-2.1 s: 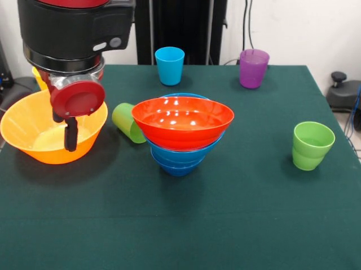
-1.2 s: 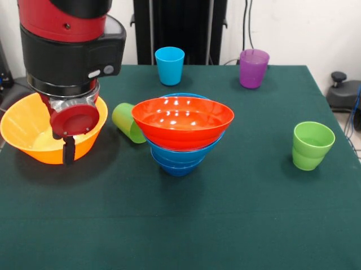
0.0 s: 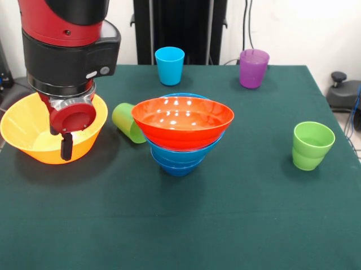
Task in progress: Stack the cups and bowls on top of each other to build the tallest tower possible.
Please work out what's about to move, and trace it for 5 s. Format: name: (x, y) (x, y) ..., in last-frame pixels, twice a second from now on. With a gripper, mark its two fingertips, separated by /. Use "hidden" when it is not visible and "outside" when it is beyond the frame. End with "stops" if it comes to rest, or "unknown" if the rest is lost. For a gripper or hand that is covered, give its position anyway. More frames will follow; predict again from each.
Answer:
gripper: (66, 157)/(57, 139) (69, 159)/(61, 141) (78, 160)/(69, 142) (82, 159)/(74, 142) (89, 157)/(80, 140) (87, 155)/(78, 138) (86, 152)/(76, 135) (83, 152)/(73, 136) (83, 153)/(74, 136) (88, 155)/(78, 139) (85, 157)/(75, 141)

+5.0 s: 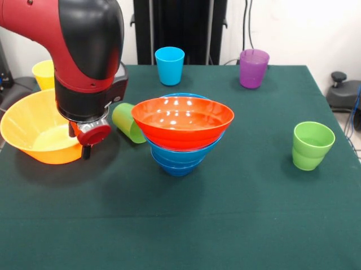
yellow-orange bowl: (54, 126) (54, 126) (54, 126) (54, 126) (54, 126) (52, 123) (51, 123) (51, 123) (51, 123) (49, 119) (47, 117)
gripper: (84, 157)/(75, 141) (74, 162)/(65, 146) (69, 162)/(60, 146) (68, 161)/(60, 146) (71, 162)/(63, 147) (80, 158)/(72, 143) (81, 157)/(73, 143) (81, 157)/(73, 143) (81, 157)/(73, 142) (80, 155)/(72, 141) (69, 144)/(69, 144)

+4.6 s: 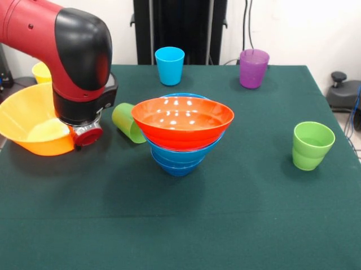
yellow-orange bowl: (49, 118) (47, 117) (46, 116) (46, 116) (47, 115) (60, 107) (51, 100) (52, 93) (44, 89) (47, 79) (49, 71)
gripper: (79, 154)/(73, 143) (70, 144)/(70, 144) (71, 144)/(71, 144) (71, 143)/(71, 143) (74, 140)/(74, 140) (78, 135)/(78, 135) (75, 130)/(75, 130) (68, 124)/(68, 124) (65, 119)/(65, 119) (68, 111)/(68, 111) (73, 104)/(73, 104)

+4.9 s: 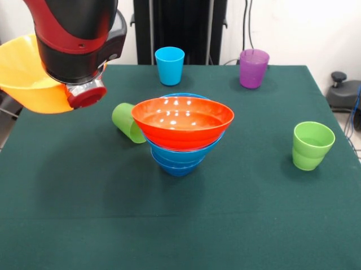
yellow-orange bowl: (49, 73) (51, 65) (53, 61) (59, 61) (65, 59) (71, 62) (76, 69) (88, 73) (94, 79) stops
gripper: (73, 105)/(73, 105) (74, 99)/(74, 99) (77, 96)/(77, 96) (85, 97)/(85, 97) (96, 93)/(96, 93) (104, 96)/(104, 96) (111, 106)/(111, 106) (126, 108)/(126, 108) (131, 114)/(131, 114) stops

